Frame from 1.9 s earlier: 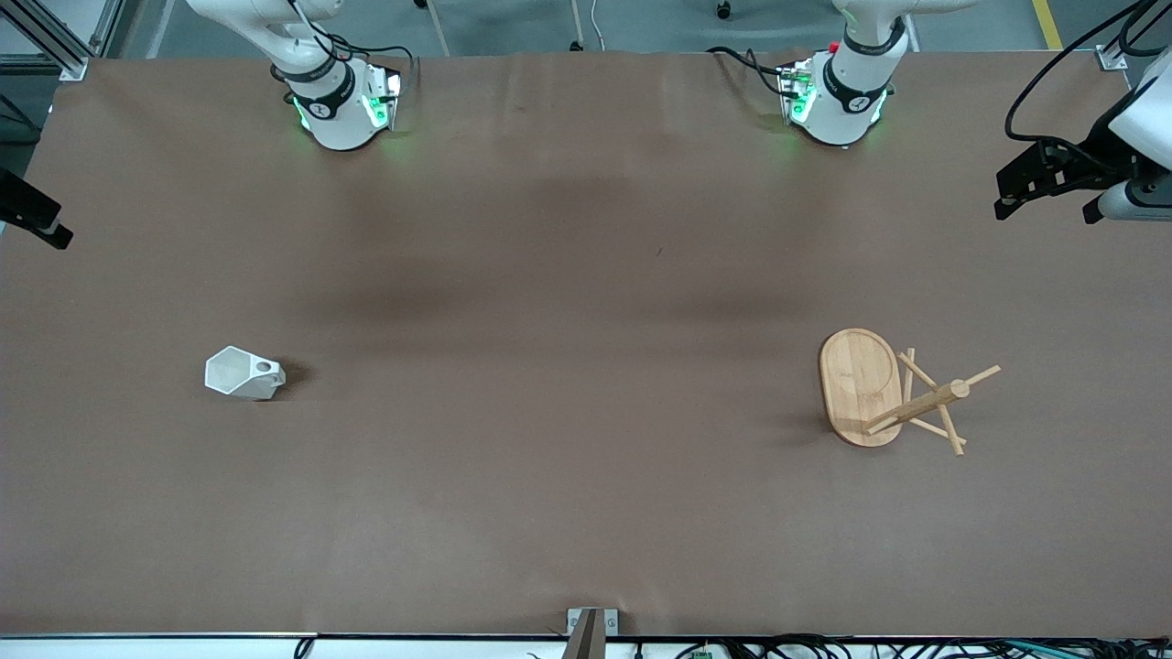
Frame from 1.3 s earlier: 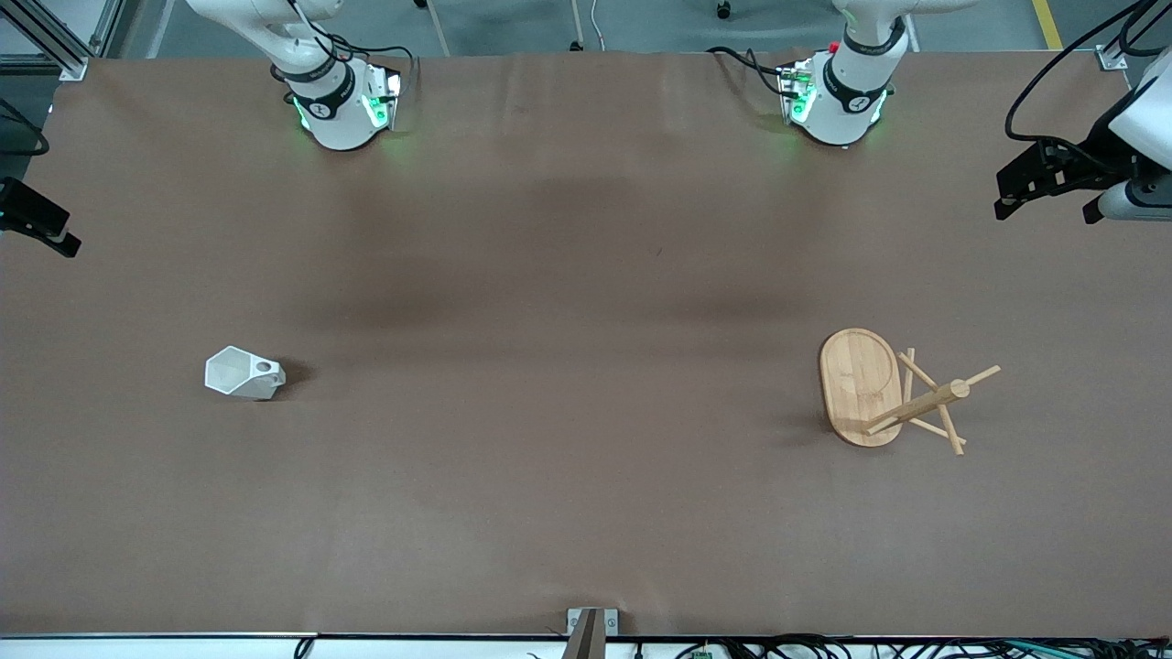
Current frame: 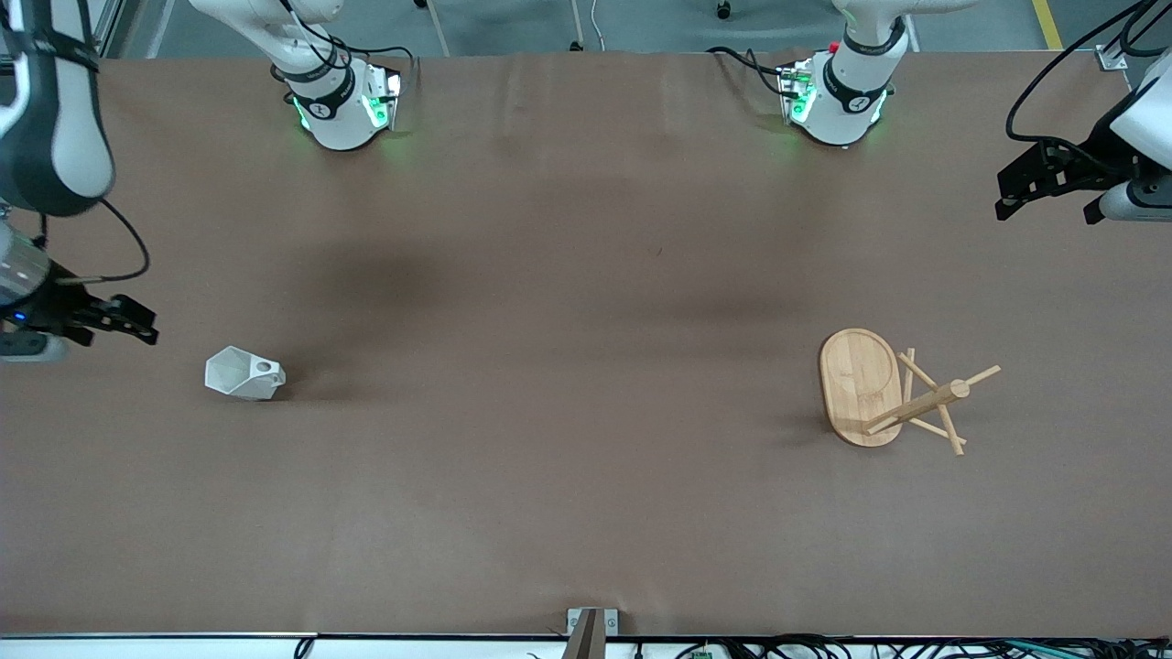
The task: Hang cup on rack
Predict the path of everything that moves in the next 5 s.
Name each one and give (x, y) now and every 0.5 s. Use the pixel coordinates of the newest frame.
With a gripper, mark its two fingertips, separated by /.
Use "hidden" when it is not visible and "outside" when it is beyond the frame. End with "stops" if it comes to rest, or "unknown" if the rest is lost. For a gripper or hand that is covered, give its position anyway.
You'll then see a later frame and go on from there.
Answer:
white faceted cup: (244, 373) (244, 373) (243, 375) (242, 376) (242, 375) (248, 347) (284, 320) (407, 302) (482, 296) (539, 264) (552, 227)
robot's left gripper: (1002, 214)/(1084, 217) (1001, 214)/(1083, 218) (1001, 215)/(1083, 218) (1001, 215)/(1083, 218) (1001, 215)/(1083, 218) (1001, 215)/(1082, 218) (993, 214)/(1075, 221) (875, 195)/(947, 224) (725, 170)/(780, 221) (622, 170)/(664, 225) (584, 166)/(620, 222)
robot's right gripper: (89, 338)/(149, 337) (143, 360)/(196, 356) (174, 371)/(222, 368) (192, 376)/(226, 372) (208, 382)/(210, 382) (198, 370)/(200, 369) (237, 330)/(239, 329) (378, 312)/(380, 311) (465, 311)/(466, 310) (521, 278)/(522, 277) (538, 241)/(539, 240)

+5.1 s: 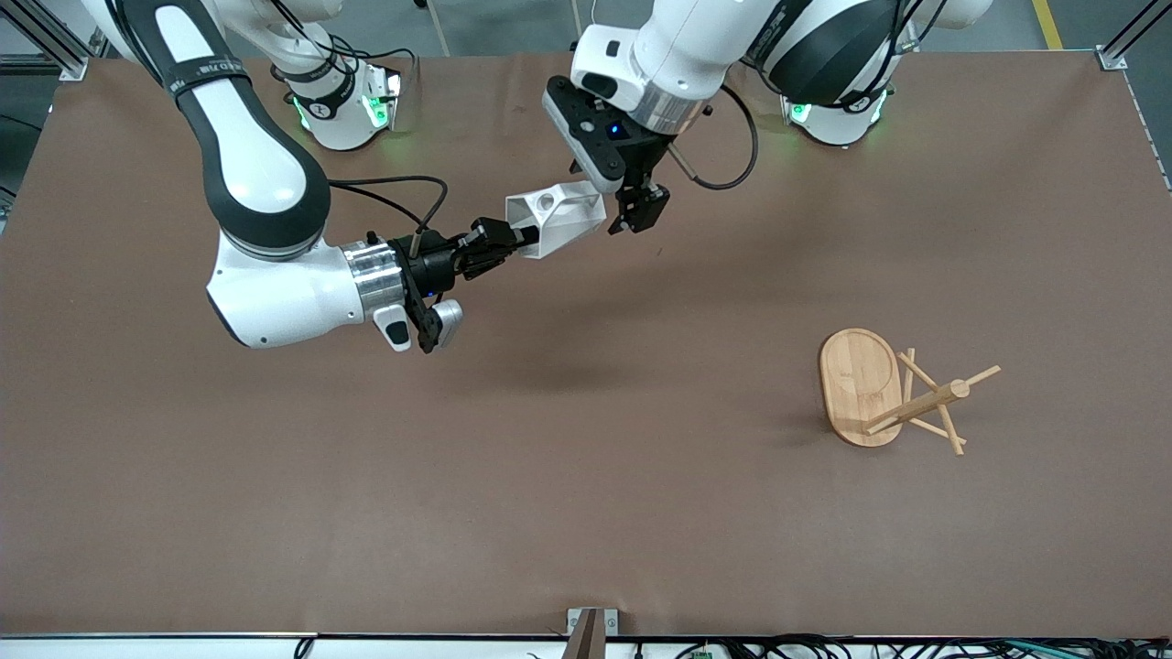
white faceted cup: (555, 216) (558, 212) (560, 211) (579, 234) (621, 282) (691, 312) (765, 339) (797, 340) (829, 341) (851, 347) (870, 353)
robot's left gripper: (577, 173)/(613, 228) (565, 177)/(598, 231) (568, 187)/(594, 229) (585, 206)/(613, 248) (621, 246)/(655, 284) (693, 298)/(737, 329) (749, 309)/(797, 330) (780, 304)/(823, 321) (820, 308)/(861, 327) (837, 314)/(877, 335) (857, 319)/(897, 341)
robot's right gripper: (538, 234)/(539, 233) (548, 226)/(548, 225) (548, 227)/(549, 225) (541, 241)/(549, 225) (450, 328)/(476, 303) (276, 352)/(320, 331) (104, 289)/(162, 276) outside/(74, 213) outside/(45, 200) outside/(73, 237) outside/(72, 247)

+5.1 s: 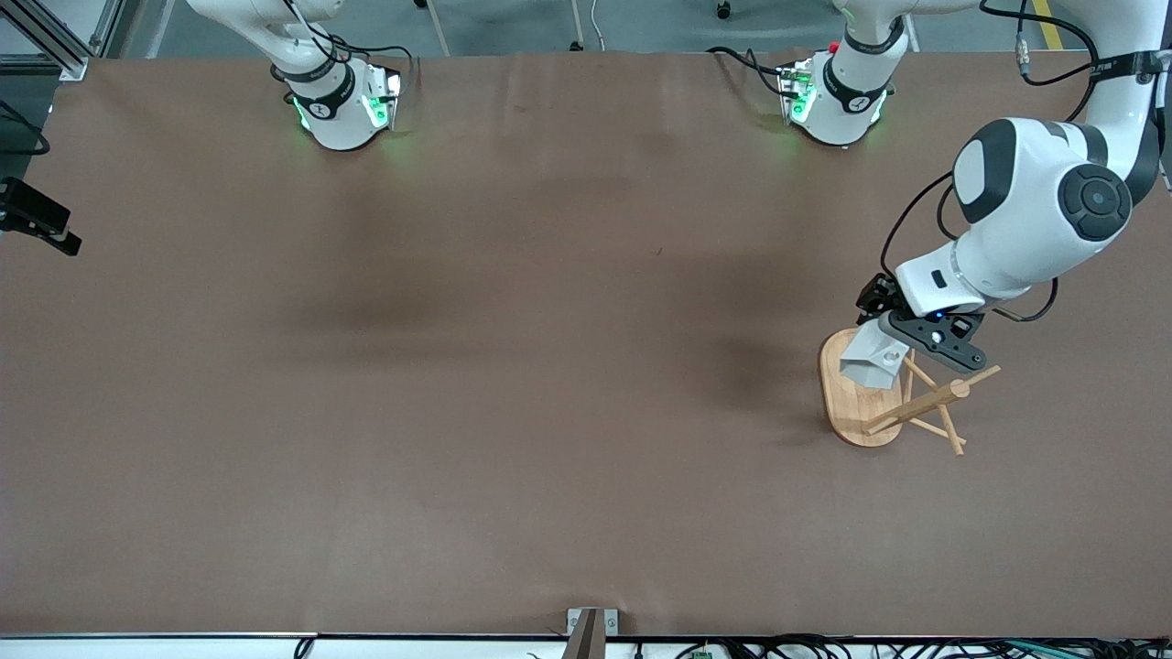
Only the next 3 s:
white faceted cup: (875, 355) (886, 370) (893, 382) (898, 398) stops
robot's left gripper: (864, 322)/(905, 344) (877, 338)/(917, 359) (885, 341)/(936, 368) (907, 337)/(969, 356) (944, 265)/(1015, 273) (980, 240)/(1061, 244) (985, 228)/(1064, 223)

